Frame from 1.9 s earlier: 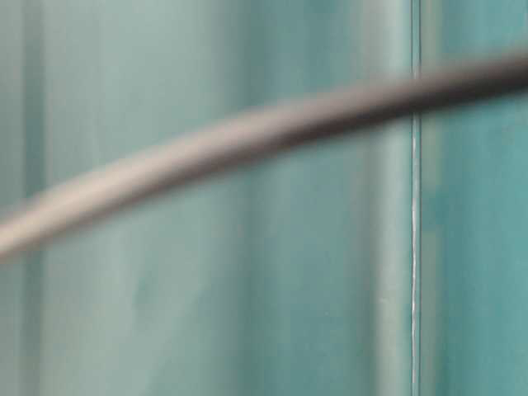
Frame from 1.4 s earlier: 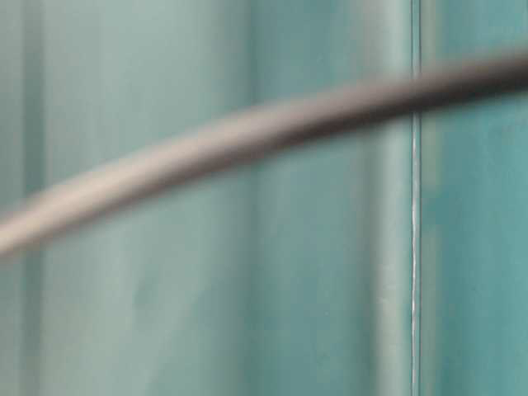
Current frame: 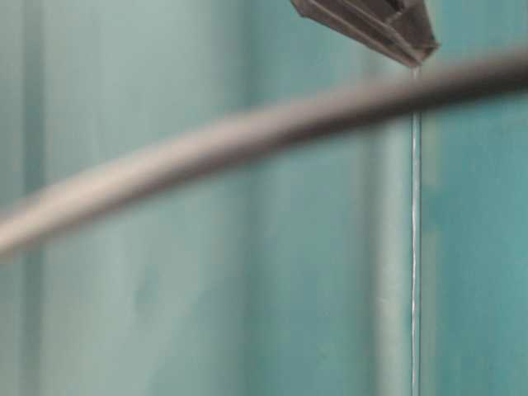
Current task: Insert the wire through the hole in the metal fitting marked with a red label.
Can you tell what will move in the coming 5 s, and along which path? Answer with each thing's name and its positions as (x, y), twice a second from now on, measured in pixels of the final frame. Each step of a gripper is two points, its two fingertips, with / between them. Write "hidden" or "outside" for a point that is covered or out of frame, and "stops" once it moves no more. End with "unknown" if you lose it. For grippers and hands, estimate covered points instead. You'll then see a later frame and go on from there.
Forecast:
left gripper: (417, 65)/(435, 48) (478, 74)/(497, 55) (506, 89)/(518, 72) outside outside outside outside outside outside outside (426, 68)/(436, 57)

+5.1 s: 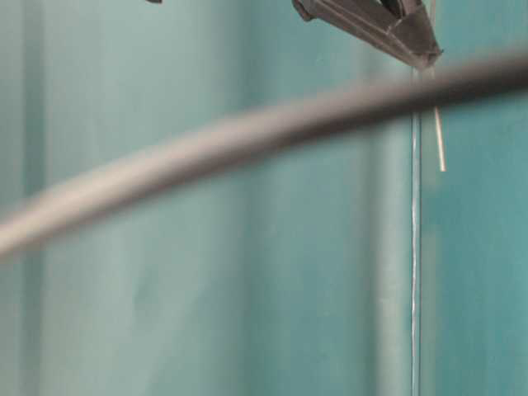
thin white wire: (434, 84) (467, 79) (526, 71) hidden hidden hidden hidden hidden hidden hidden hidden
left gripper: (426, 68)/(436, 57) (455, 35)/(469, 22) (513, 14)/(526, 6) outside outside outside outside outside outside outside outside

